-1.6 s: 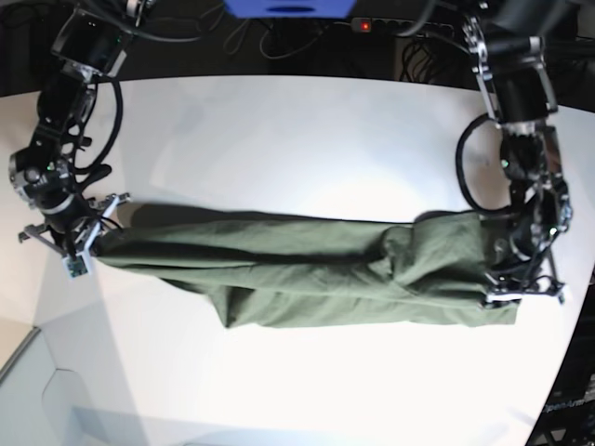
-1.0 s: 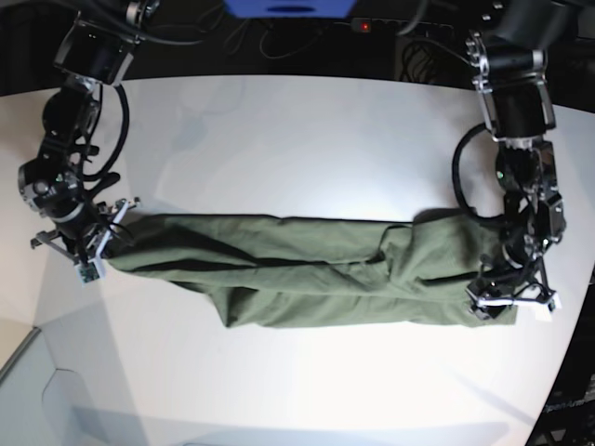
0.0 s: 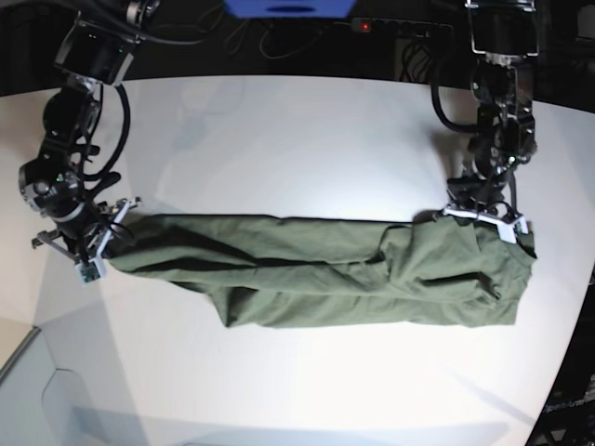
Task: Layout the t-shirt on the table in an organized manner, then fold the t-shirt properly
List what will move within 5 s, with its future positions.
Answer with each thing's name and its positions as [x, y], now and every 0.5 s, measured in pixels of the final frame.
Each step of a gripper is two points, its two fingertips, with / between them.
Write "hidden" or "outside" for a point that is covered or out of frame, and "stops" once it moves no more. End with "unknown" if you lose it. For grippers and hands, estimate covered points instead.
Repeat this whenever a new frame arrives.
green t-shirt: [324, 271] [329, 307] [335, 342] [296, 409] [295, 357] [298, 311] [298, 288] [299, 287] [299, 284] stops
robot's left gripper: [459, 227]/[457, 228] [519, 316]/[518, 316] outside outside [502, 410]/[502, 411] [478, 210]/[478, 211] [459, 173]/[458, 173] [458, 169]/[457, 169] [448, 146]/[447, 147] [463, 146]/[445, 161] [502, 260]/[472, 292]
robot's right gripper: [109, 256]/[107, 256] [102, 293]/[100, 293] [86, 402]/[84, 402] outside [93, 336]/[91, 336] [108, 225]/[106, 225] [80, 208]/[58, 213] [77, 206]/[55, 210] [86, 204]/[63, 208] [85, 204]/[63, 207] [84, 222]/[60, 225]

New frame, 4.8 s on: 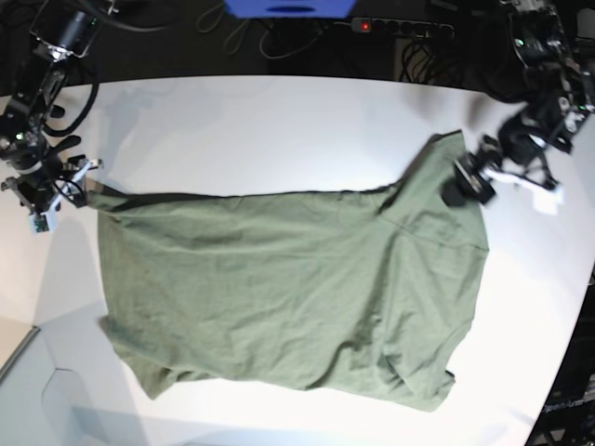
green t-shirt: [299, 282] [299, 282] [299, 282] [299, 282] [297, 288] [285, 269] [266, 231] [266, 231] [266, 231] [264, 228] [266, 216]
robot's left gripper: [481, 176]/[447, 203] [487, 309]/[448, 341] [440, 365]/[437, 365] [442, 302]/[442, 302] [447, 265]/[447, 265] [301, 165]/[301, 165] [275, 193]/[275, 193] [335, 328]/[335, 328] [303, 301]/[303, 301] [364, 253]/[363, 253] [346, 155]/[345, 155]
robot's right gripper: [83, 207]/[61, 210] [103, 218]/[78, 223] [216, 224]/[212, 225] [242, 214]/[240, 214] [200, 248]/[198, 249] [233, 317]/[232, 317] [177, 332]/[176, 333] [168, 206]/[167, 206] [261, 158]/[260, 158] [182, 201]/[181, 201] [189, 261]/[188, 261]

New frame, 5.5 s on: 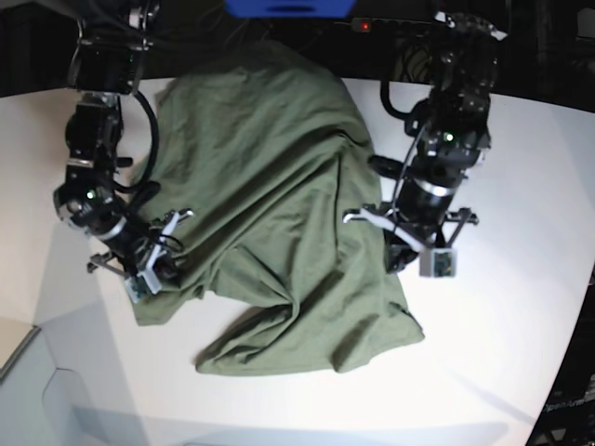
green t-shirt: [267, 213] [267, 213] [287, 228] [298, 240] [299, 242] [299, 242] [299, 242] [299, 242] [283, 248] [275, 254] [274, 255]
robot's left gripper: [386, 264]/[386, 264] [349, 317]/[349, 317] [430, 289]/[429, 289] [467, 249]/[467, 249] [487, 193]/[487, 193] [554, 173]/[531, 188] [530, 180]/[507, 197] [514, 188]/[512, 189] [529, 290]/[527, 291] [475, 376]/[473, 377] [474, 355]/[472, 356]
robot's right gripper: [174, 277]/[173, 278] [208, 195]/[206, 196] [201, 203]/[200, 203] [172, 297]/[171, 298] [178, 218]/[177, 219] [184, 183]/[183, 184] [185, 177]/[184, 177] [173, 182]/[172, 182] [175, 186]/[174, 187] [170, 186]/[169, 187] [203, 129]/[169, 153]

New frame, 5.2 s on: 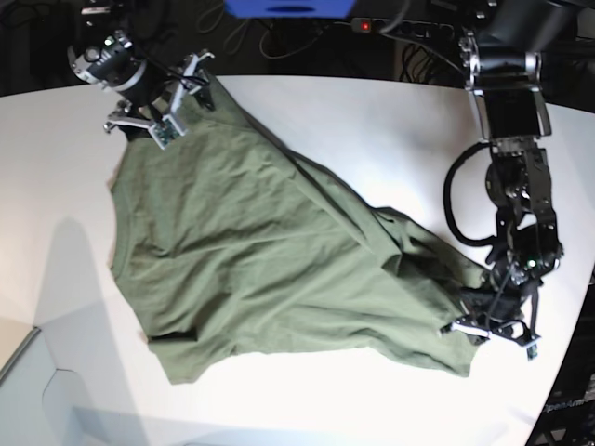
green t-shirt: [274, 255] [276, 260] [285, 274] [296, 286] [299, 289] [299, 289] [299, 289] [299, 289] [305, 293] [307, 273] [303, 234]
robot's left gripper: [473, 342]/[471, 343] [488, 326]/[486, 326] [525, 326]/[523, 327] [523, 321]/[521, 322] [522, 316]/[521, 317] [520, 301]/[518, 302] [524, 296]/[522, 296] [524, 295]/[522, 296] [542, 301]/[541, 302] [555, 257]/[554, 258] [542, 201]/[540, 202]
robot's right gripper: [210, 114]/[176, 137] [222, 107]/[195, 125] [161, 226]/[156, 229] [184, 302]/[170, 314] [178, 271]/[142, 293] [204, 262]/[169, 281] [221, 269]/[187, 286] [216, 268]/[204, 274] [193, 298]/[191, 299] [184, 202]/[181, 203] [274, 73]/[273, 75]

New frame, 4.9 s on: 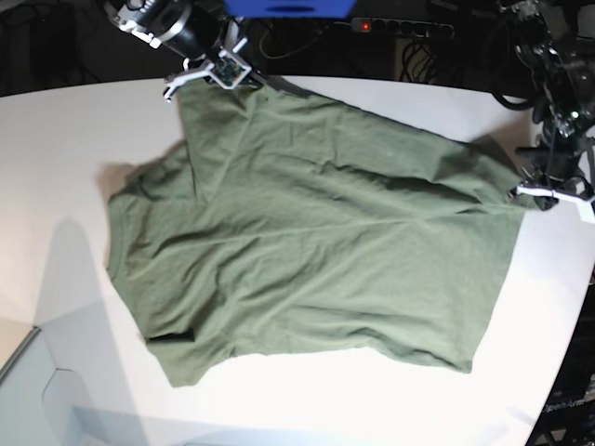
green t-shirt: [303, 234] [304, 232] [305, 230] [305, 230] [305, 230] [305, 230] [305, 232] [307, 238] [307, 238] [307, 238] [301, 222]
robot's left gripper: [543, 209]/[542, 210] [534, 153]/[533, 154] [536, 144]/[516, 154] [540, 156]/[511, 172] [537, 170]/[508, 186] [518, 251]/[491, 270] [479, 257]/[478, 257] [487, 258]/[487, 258] [486, 302]/[485, 302] [492, 257]/[492, 257] [483, 221]/[482, 221]
robot's right gripper: [268, 78]/[266, 80] [280, 63]/[278, 65] [254, 84]/[244, 94] [236, 104]/[206, 130] [214, 133]/[185, 155] [190, 223]/[160, 239] [156, 245]/[155, 245] [134, 299]/[133, 299] [118, 309]/[117, 309] [121, 269]/[120, 269] [140, 211]/[139, 212]

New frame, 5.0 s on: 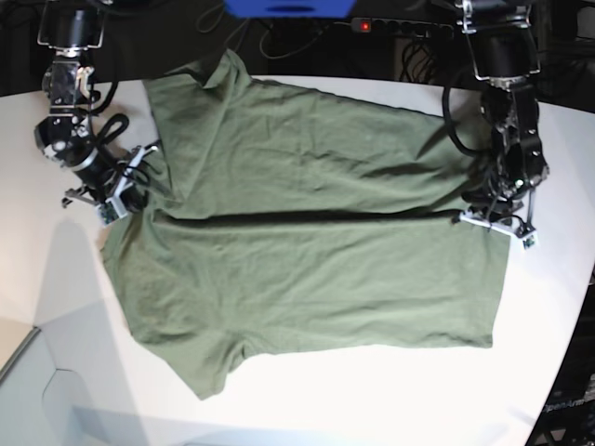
green t-shirt: [301, 222] [302, 222] [302, 222] [299, 225] [300, 226] [301, 232] [300, 237] [297, 242] stops
robot's left gripper: [483, 221]/[482, 221] [489, 254]/[489, 254] [491, 264]/[491, 264] [481, 294]/[481, 294] [481, 306]/[481, 306] [505, 236]/[504, 236] [478, 207]/[478, 207] [490, 228]/[490, 228] [489, 246]/[489, 246] [485, 234]/[485, 234] [485, 232]/[485, 233]
robot's right gripper: [140, 211]/[139, 212] [112, 258]/[111, 258] [135, 279]/[134, 279] [89, 300]/[88, 300] [131, 288]/[130, 288] [145, 281]/[144, 281] [127, 339]/[126, 339] [111, 290]/[110, 290] [143, 210]/[114, 221] [165, 152]/[136, 163] [170, 130]/[158, 135]

